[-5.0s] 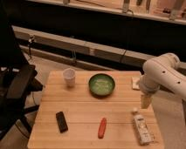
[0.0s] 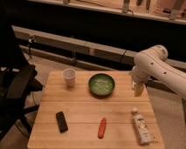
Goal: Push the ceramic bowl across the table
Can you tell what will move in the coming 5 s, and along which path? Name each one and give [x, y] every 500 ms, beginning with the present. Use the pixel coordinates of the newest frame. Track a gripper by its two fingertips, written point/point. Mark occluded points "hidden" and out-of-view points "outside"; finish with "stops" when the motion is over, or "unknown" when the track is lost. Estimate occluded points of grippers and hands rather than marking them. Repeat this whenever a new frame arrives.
robot's right gripper: [136, 96]/[130, 77] [135, 95]/[128, 76] [134, 94]/[127, 75] [132, 93]/[125, 75] [131, 93]/[124, 74] [130, 92]/[122, 74] [128, 92]/[121, 74] [127, 92]/[120, 74] [126, 92]/[119, 75] [125, 91]/[118, 74] [124, 91]/[116, 74]

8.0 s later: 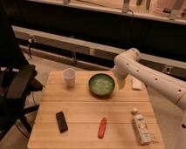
robot's right gripper: [119, 89]/[112, 73] [119, 89]/[111, 73] [118, 89]/[110, 73] [117, 87]/[111, 76] [116, 83]/[115, 81] [118, 85]/[118, 84] [118, 87]/[118, 87] [119, 89]/[118, 88] [117, 87]/[117, 86] [116, 87]/[116, 86] [114, 87]/[114, 86]

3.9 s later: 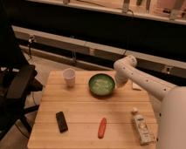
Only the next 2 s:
green ceramic bowl: [102, 85] [101, 84] [99, 85] [98, 84] [96, 84]
robot's right gripper: [118, 87]/[117, 86] [116, 88]/[116, 87] [114, 87]/[114, 86] [113, 87]/[112, 86] [111, 87]/[110, 86]

